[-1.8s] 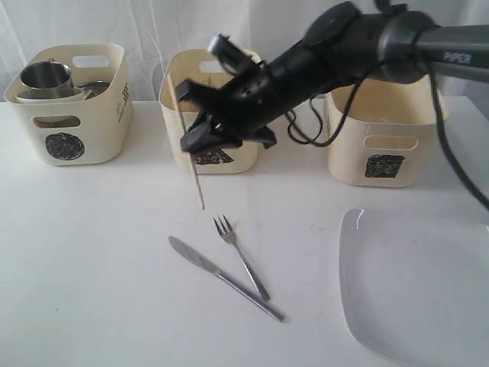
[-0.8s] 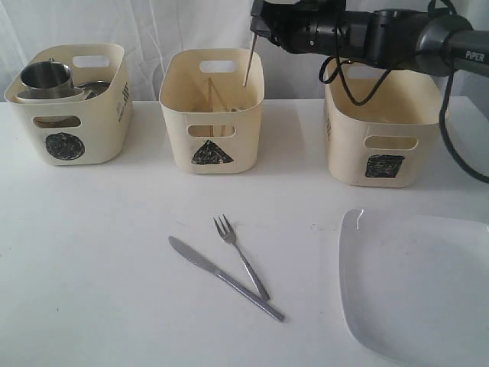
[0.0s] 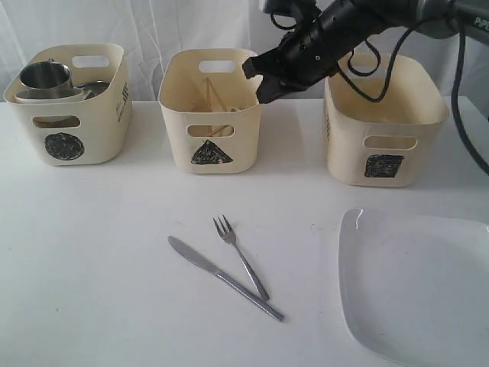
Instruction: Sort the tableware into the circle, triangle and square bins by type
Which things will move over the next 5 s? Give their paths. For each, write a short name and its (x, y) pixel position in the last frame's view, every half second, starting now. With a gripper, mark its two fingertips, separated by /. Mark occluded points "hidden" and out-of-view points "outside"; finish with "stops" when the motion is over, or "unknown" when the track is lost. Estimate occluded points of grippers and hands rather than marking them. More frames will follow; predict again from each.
metal fork: (243, 257) (243, 257) (243, 257) (243, 257) (219, 142) (223, 55) (228, 100) (230, 128) hidden hidden hidden
black robot gripper: (261, 99)/(246, 71) (209, 208)/(235, 201) (192, 255)/(230, 258) (195, 259)/(237, 261) (203, 141)/(216, 134) (218, 61)/(221, 54) (212, 58)/(217, 51) (242, 107)/(228, 87) (189, 255)/(228, 243) (173, 288)/(212, 283) (176, 297)/(219, 287)

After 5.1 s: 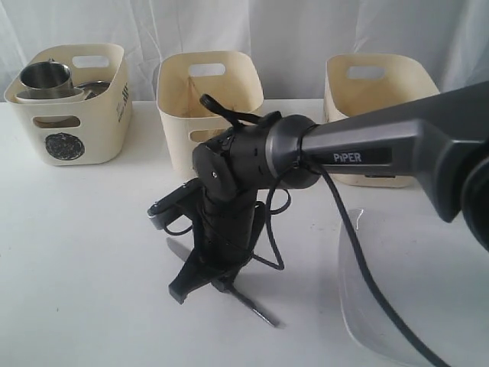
metal table knife: (222, 281) (199, 232) (206, 67) (220, 39) (223, 85) (224, 122) (225, 128) stops
white square plate: (429, 287) (429, 287) (429, 287) (429, 287) (429, 287) (429, 287) (429, 287) (429, 287) (425, 285) (414, 278) (404, 272)
black robot gripper: (177, 299)/(222, 287) (154, 244)/(198, 238) (208, 80)/(206, 67) (216, 52)/(219, 45) (217, 48)/(222, 42) (242, 32)/(244, 25) (416, 37)/(418, 27) outside outside outside outside

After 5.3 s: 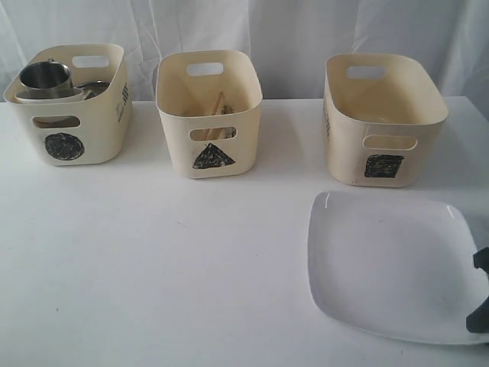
white square plate: (397, 268) (385, 275) (373, 279) (346, 246) (356, 116) (409, 67) (462, 19) (414, 71) (401, 95) stops
black robot gripper: (468, 326)/(474, 260) (466, 317)/(472, 258) (459, 306)/(471, 253) (436, 258)/(465, 223) (436, 160)/(457, 175) outside outside (456, 49)/(465, 57) (441, 57)/(440, 38) outside outside

